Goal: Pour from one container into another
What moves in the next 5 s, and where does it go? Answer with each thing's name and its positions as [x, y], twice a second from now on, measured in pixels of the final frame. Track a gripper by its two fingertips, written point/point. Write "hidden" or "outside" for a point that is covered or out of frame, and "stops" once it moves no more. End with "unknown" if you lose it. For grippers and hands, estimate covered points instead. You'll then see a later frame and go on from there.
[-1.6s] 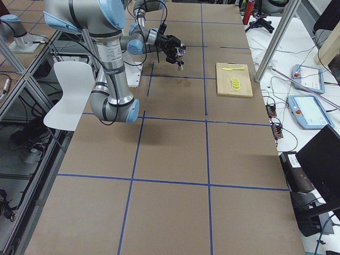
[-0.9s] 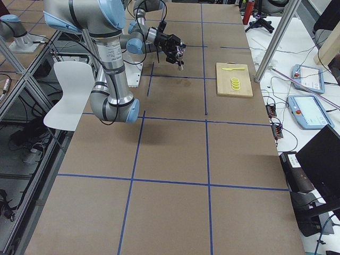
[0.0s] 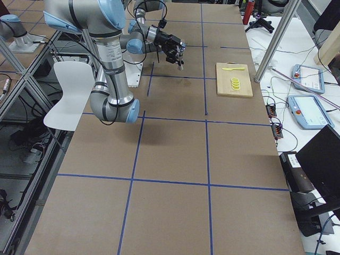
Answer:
small clear glass cup: [182, 46] [182, 54] [182, 62] [182, 70] [182, 72] stops
steel jigger: [181, 63] [183, 57] [186, 51] [188, 46] [190, 37] [191, 29] [191, 23] [190, 26] [189, 29] [188, 30] [185, 30]
robot's left gripper: [184, 65]/[181, 66] [185, 61]/[183, 62] [189, 54]/[187, 56] [192, 46]/[191, 48] [192, 34]/[191, 36] [193, 28]/[192, 30] [194, 26]/[193, 28] [192, 29]/[191, 31] [192, 33]/[191, 34] [191, 34]/[190, 35] [188, 33]/[187, 34]
robot's right gripper: [184, 48]/[186, 47] [184, 52]/[186, 52] [184, 62]/[186, 65] [185, 72]/[186, 75] stops

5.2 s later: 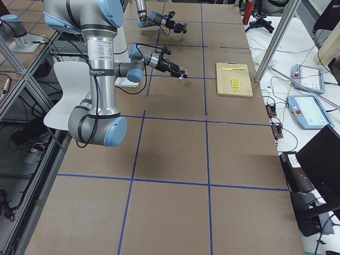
robot's left gripper: [186, 34]/[185, 35] [184, 35]/[184, 36] [184, 35]/[183, 36] [183, 35]/[183, 37] [183, 34]/[181, 38] [182, 33]/[179, 38] [180, 32]/[176, 37] [177, 28]/[173, 32] [177, 20]/[173, 23] [178, 18]/[175, 20] [190, 21]/[189, 25]

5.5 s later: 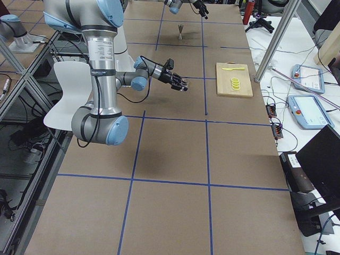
small clear glass cup: [184, 86] [184, 96] [184, 105] [183, 109] [181, 111] stops
robot's right gripper: [187, 86]/[187, 90] [188, 95]/[187, 100] [188, 104]/[188, 110] [186, 110]/[186, 115] [184, 110]/[185, 115] [184, 110]/[184, 115] [183, 111]/[184, 116] [183, 110]/[184, 117] [183, 110]/[183, 117] [180, 109]/[181, 119] [177, 108]/[178, 118]

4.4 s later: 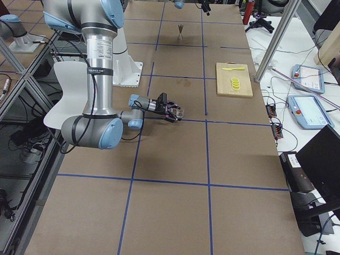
robot's left gripper: [209, 14]/[208, 18] [209, 14]/[207, 18] [207, 15]/[205, 19] [206, 15]/[205, 19] [205, 15]/[204, 19] [205, 15]/[205, 19] [209, 9]/[208, 13] [206, 3]/[204, 8] [197, 4]/[194, 8] [190, 3]/[188, 7] [190, 1]/[188, 6]
robot's right gripper: [181, 109]/[181, 120] [178, 108]/[179, 118] [172, 112]/[173, 124] [168, 123]/[169, 135] [172, 128]/[173, 141] [187, 132]/[189, 146] [201, 141]/[205, 155] [192, 156]/[197, 172] [183, 156]/[188, 174] [181, 153]/[184, 171] [185, 153]/[187, 171]

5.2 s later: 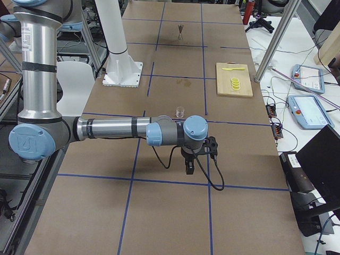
robot's left gripper: [193, 0]/[191, 5] outside/[192, 5] [192, 0]/[190, 5] [192, 0]/[190, 5] outside/[191, 4] outside stops
robot's right gripper: [186, 152]/[188, 170] [187, 150]/[188, 168] [184, 151]/[185, 169] [184, 155]/[185, 173] [183, 156]/[187, 173] [184, 156]/[188, 174] [182, 159]/[186, 177] [182, 159]/[186, 177] [182, 159]/[186, 177] [182, 157]/[186, 175] [183, 156]/[186, 174]

